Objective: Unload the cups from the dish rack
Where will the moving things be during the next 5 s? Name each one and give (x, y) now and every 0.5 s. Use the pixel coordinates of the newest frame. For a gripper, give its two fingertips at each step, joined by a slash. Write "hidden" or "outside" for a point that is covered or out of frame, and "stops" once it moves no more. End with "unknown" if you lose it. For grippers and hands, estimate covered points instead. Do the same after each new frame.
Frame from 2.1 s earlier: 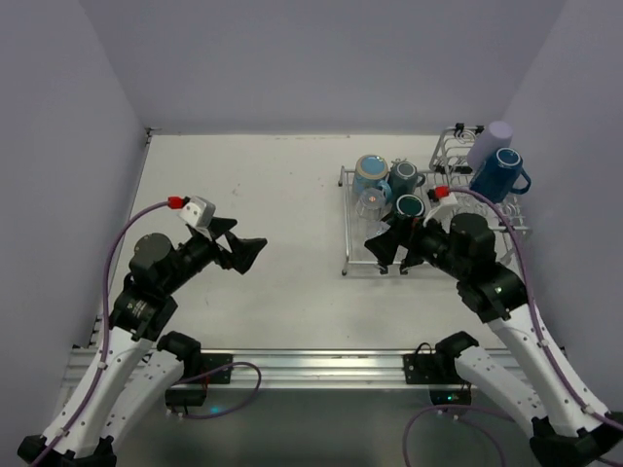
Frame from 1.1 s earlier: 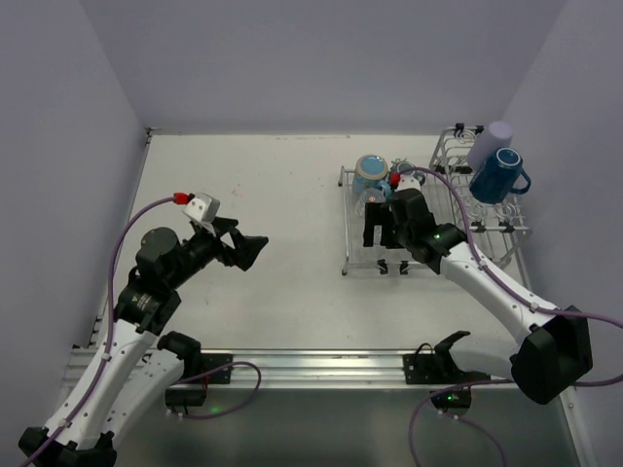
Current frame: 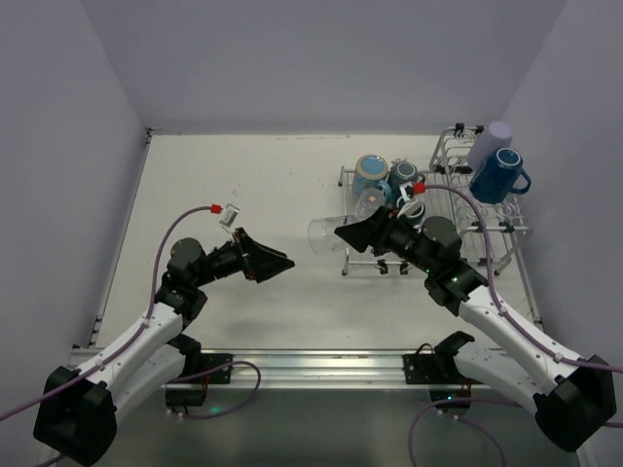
clear glass tumbler: (329, 234) (302, 249) (281, 223) (235, 193) (208, 216) (208, 216) hidden hidden (208, 216) stops
robot's left gripper: (285, 255)/(293, 261) (292, 251)/(294, 254) (281, 224)/(282, 224) (240, 193)/(241, 193) (218, 215)/(223, 215) (199, 198)/(233, 196) (243, 212)/(273, 222) (259, 238)/(282, 260) (270, 250)/(291, 274) stops
robot's right gripper: (337, 229)/(350, 229) (307, 246)/(316, 245) (305, 246)/(320, 244) (321, 257)/(345, 252) (330, 267)/(354, 259) (339, 259)/(367, 252) (370, 232)/(402, 231) (400, 232)/(435, 238) (407, 232)/(441, 245) (408, 226)/(439, 240) (410, 228)/(435, 239)

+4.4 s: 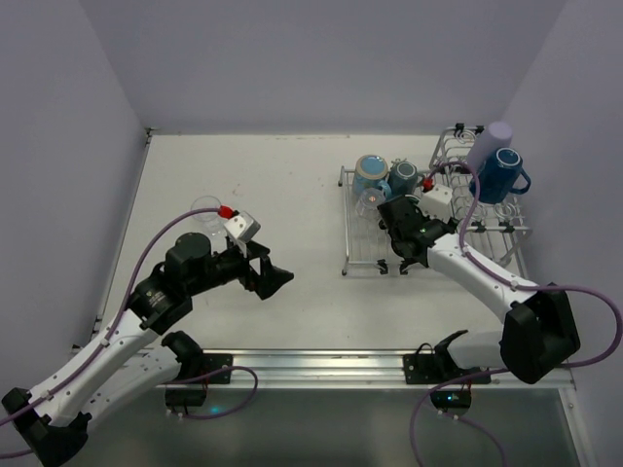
clear glass tumbler: hidden hidden hidden (336, 234) (317, 238) (284, 207) hidden (204, 204) stops
robot's left gripper: (270, 250)/(292, 274) (270, 250)/(293, 273) (281, 251)/(301, 272) (309, 251)/(320, 263) (316, 253)/(317, 254) (296, 222)/(298, 222) (232, 200)/(234, 200) (212, 202)/(214, 202) (210, 209)/(212, 209) (209, 212)/(218, 212) (200, 201)/(226, 201)
robot's right gripper: (409, 226)/(440, 240) (410, 227)/(434, 238) (399, 225)/(425, 235) (349, 220)/(366, 222) (319, 232)/(330, 231) (337, 235)/(358, 236) (340, 248)/(368, 244) (334, 257)/(361, 250) stops

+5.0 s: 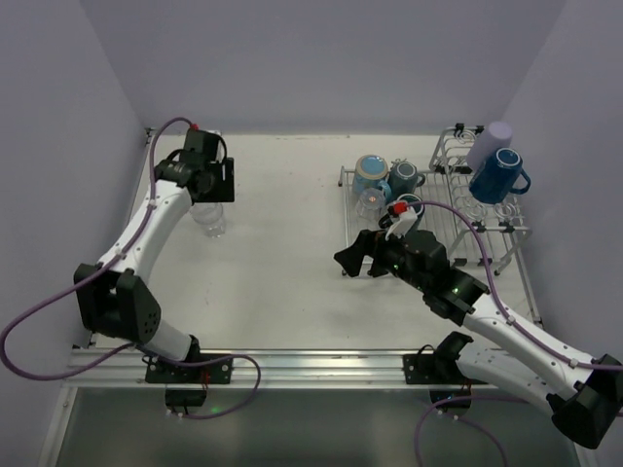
clear glass tumbler: (370, 203) (370, 203) (370, 203) hidden (365, 198) (313, 227) (294, 224) hidden hidden (202, 199) (202, 199)
robot's left gripper: (200, 198)/(228, 198) (241, 205)/(272, 215) (247, 218)/(274, 236) (249, 219)/(276, 236) (267, 220)/(288, 236) (292, 236)/(300, 241) (298, 236)/(298, 237) (250, 182)/(252, 182) (217, 198)/(218, 198) (211, 203)/(213, 203) (196, 201)/(218, 202)
robot's right gripper: (336, 254)/(364, 249) (351, 222)/(385, 221) (358, 199)/(392, 199) (359, 202)/(384, 201) (358, 195)/(384, 195) (318, 224)/(333, 221) (303, 228)/(314, 227) (319, 234)/(340, 231) (325, 244)/(351, 237) (324, 246)/(349, 239) (322, 247)/(347, 241)

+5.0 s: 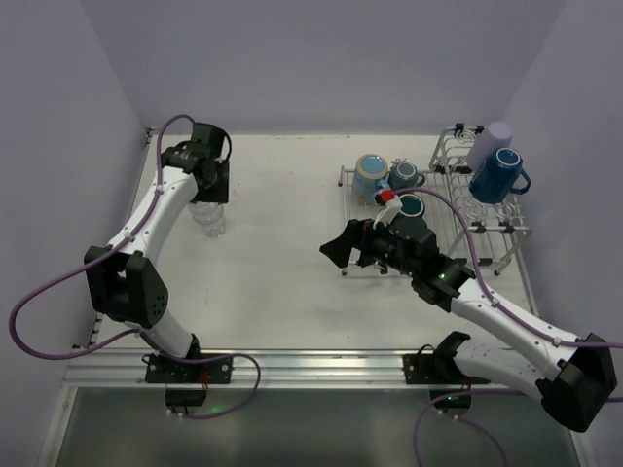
dark green mug: (406, 214) (406, 214) hidden (406, 214) (406, 214) (406, 214) (398, 219) (386, 227) (344, 230) (329, 225) (293, 234)
robot's left gripper: (196, 201)/(218, 202) (213, 182)/(248, 185) (247, 222)/(275, 237) (260, 227)/(284, 250) (261, 229)/(286, 251) (263, 230)/(288, 251) (270, 235)/(292, 253) (292, 237)/(309, 248) (319, 235)/(329, 240) (327, 236)/(327, 236) (299, 242)/(300, 242)
robot's right gripper: (322, 247)/(347, 241) (330, 242)/(359, 237) (373, 213)/(409, 219) (391, 203)/(424, 213) (394, 200)/(426, 212) (394, 197)/(424, 209) (396, 204)/(424, 217) (384, 208)/(412, 220) (348, 214)/(366, 217) (333, 212)/(343, 214) (345, 209)/(355, 210)

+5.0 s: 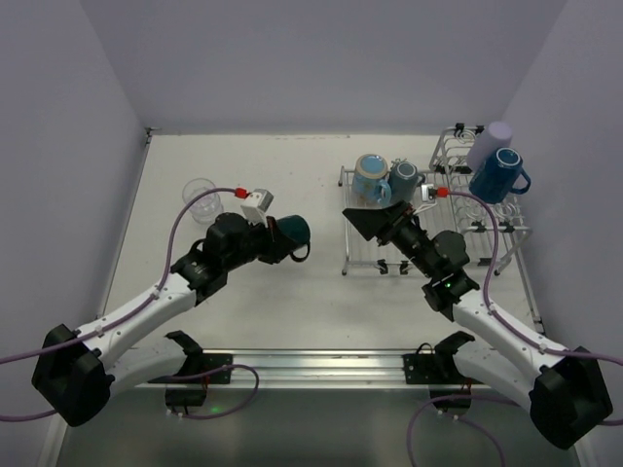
dark green mug: (290, 234) (267, 217) (252, 211) stops
light blue butterfly mug: (371, 179) (371, 179) (371, 179) (371, 179) (371, 179) (371, 179) (371, 179) (371, 179) (371, 179) (371, 180) (363, 190)
robot's left gripper: (295, 242)/(296, 242) (277, 218)/(278, 219) (261, 214)/(263, 215) (253, 216)/(265, 219) (267, 188)/(296, 196) (258, 220)/(286, 238) (255, 230)/(283, 248) (252, 229)/(280, 245) (252, 229)/(280, 245) (261, 229)/(287, 245) (291, 229)/(304, 236)
robot's right gripper: (345, 210)/(355, 211) (345, 217)/(365, 219) (342, 232)/(364, 232) (342, 235)/(366, 235) (347, 219)/(377, 218) (353, 195)/(389, 195) (355, 165)/(389, 164) (357, 169)/(390, 168) (355, 170)/(388, 171) (361, 176)/(392, 178) (345, 178)/(375, 179)

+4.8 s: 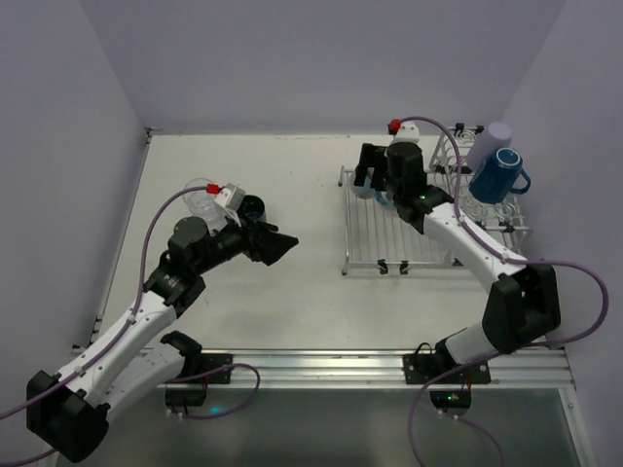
light blue butterfly mug: (372, 181) (348, 203) (325, 225) (319, 223) (310, 220) (304, 227) (300, 236) (297, 254) (288, 246) (291, 227) (294, 215)
robot's left gripper: (277, 227)/(296, 239) (299, 224)/(309, 230) (300, 223)/(308, 230) (295, 235)/(304, 239) (301, 232)/(302, 233) (294, 238)/(296, 239) (291, 242)/(292, 244) (285, 259)/(285, 261) (273, 254)/(274, 256) (295, 223)/(297, 223) (304, 205)/(306, 206)
robot's right gripper: (359, 169)/(391, 171) (325, 207)/(346, 208) (322, 217)/(339, 220) (326, 211)/(339, 214) (313, 208)/(320, 214) (312, 217)/(318, 223) (312, 222)/(315, 225) (311, 225)/(310, 222) (301, 213)/(304, 203) (331, 204)/(351, 193) (334, 221)/(359, 209)

